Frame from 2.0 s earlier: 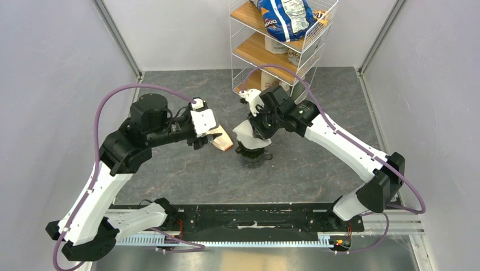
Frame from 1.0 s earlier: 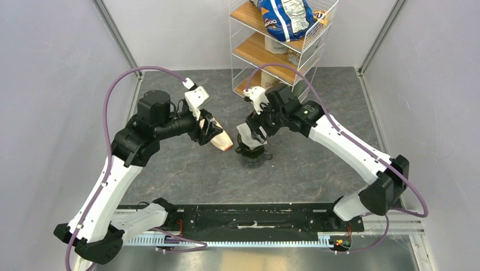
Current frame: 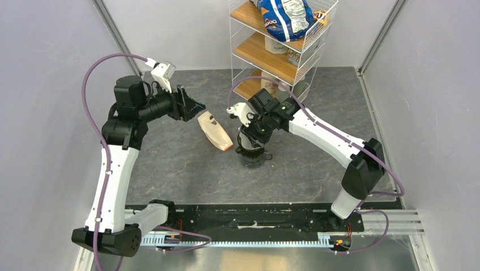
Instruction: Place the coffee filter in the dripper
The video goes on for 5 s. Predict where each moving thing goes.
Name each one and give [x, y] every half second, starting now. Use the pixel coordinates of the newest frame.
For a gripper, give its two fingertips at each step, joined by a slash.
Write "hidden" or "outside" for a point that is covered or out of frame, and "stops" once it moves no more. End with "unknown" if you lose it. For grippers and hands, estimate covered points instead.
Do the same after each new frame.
robot's left gripper: [194, 101]/[204, 105] [194, 101]/[205, 106] [195, 102]/[206, 107] [196, 103]/[206, 107] [196, 103]/[207, 108] [197, 102]/[207, 107] [201, 106]/[209, 111] [214, 122]/[224, 125] [227, 125]/[241, 127] [228, 130]/[243, 132] [223, 133]/[239, 136]
robot's right gripper: [253, 146]/[255, 141] [251, 147]/[254, 142] [251, 147]/[253, 142] [250, 148]/[252, 142] [251, 147]/[252, 143] [250, 144]/[252, 139] [251, 141]/[253, 136] [261, 131]/[265, 125] [263, 130]/[271, 122] [259, 130]/[266, 123] [262, 133]/[269, 126]

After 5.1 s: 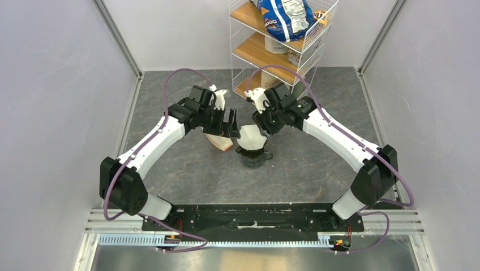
white paper coffee filter: [252, 137] [252, 137] [253, 136] [253, 136] [252, 136] [251, 136] [253, 133] [252, 133] [249, 130] stops
robot's left gripper: [223, 133]/[239, 136] [222, 133]/[239, 136] [230, 127]/[246, 131] [236, 124]/[245, 127] [241, 126]/[243, 127] [242, 126]/[242, 126] [237, 119]/[248, 126] [243, 128]/[248, 130] [245, 128]/[245, 128] [245, 125]/[245, 125] [240, 123]/[248, 125]
robot's right gripper: [262, 133]/[269, 126] [262, 133]/[269, 126] [260, 134]/[266, 128] [259, 132]/[263, 127] [258, 129]/[260, 127] [258, 126]/[258, 126] [257, 121]/[257, 121] [256, 121]/[256, 121] [255, 124]/[260, 118] [261, 120]/[262, 120] [257, 120]/[257, 120]

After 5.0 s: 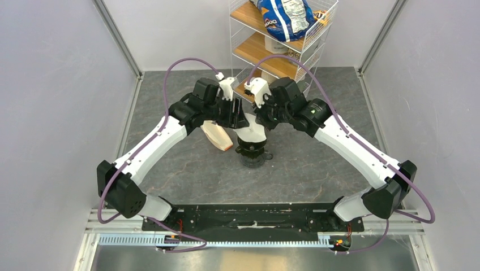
robot's left gripper: [239, 122]/[249, 124] [239, 120]/[249, 124] [241, 123]/[247, 126] [244, 125]/[244, 125] [241, 122]/[245, 125] [243, 122]/[243, 122] [239, 125]/[245, 128] [232, 123]/[242, 128] [225, 125]/[235, 128] [227, 127]/[238, 130] [232, 131]/[242, 134]
robot's right gripper: [257, 120]/[257, 120] [256, 121]/[256, 121] [254, 118]/[254, 118] [254, 120]/[254, 120] [255, 121]/[255, 121] [255, 122]/[255, 122] [257, 122]/[257, 122] [259, 130]/[259, 130] [258, 132]/[260, 129] [257, 132]/[265, 124] [261, 128]/[267, 122]

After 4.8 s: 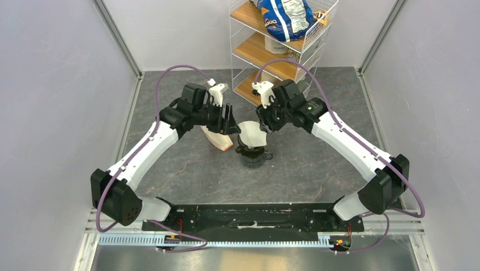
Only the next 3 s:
robot's left gripper: [231, 128]/[240, 131] [231, 133]/[241, 136] [231, 134]/[241, 136] [231, 135]/[240, 137] [232, 130]/[242, 132] [226, 123]/[241, 127] [199, 109]/[217, 116]
robot's right gripper: [261, 128]/[267, 123] [261, 128]/[267, 123] [264, 132]/[269, 127] [263, 132]/[268, 127] [260, 133]/[265, 128] [256, 128]/[270, 114] [280, 117]/[299, 105]

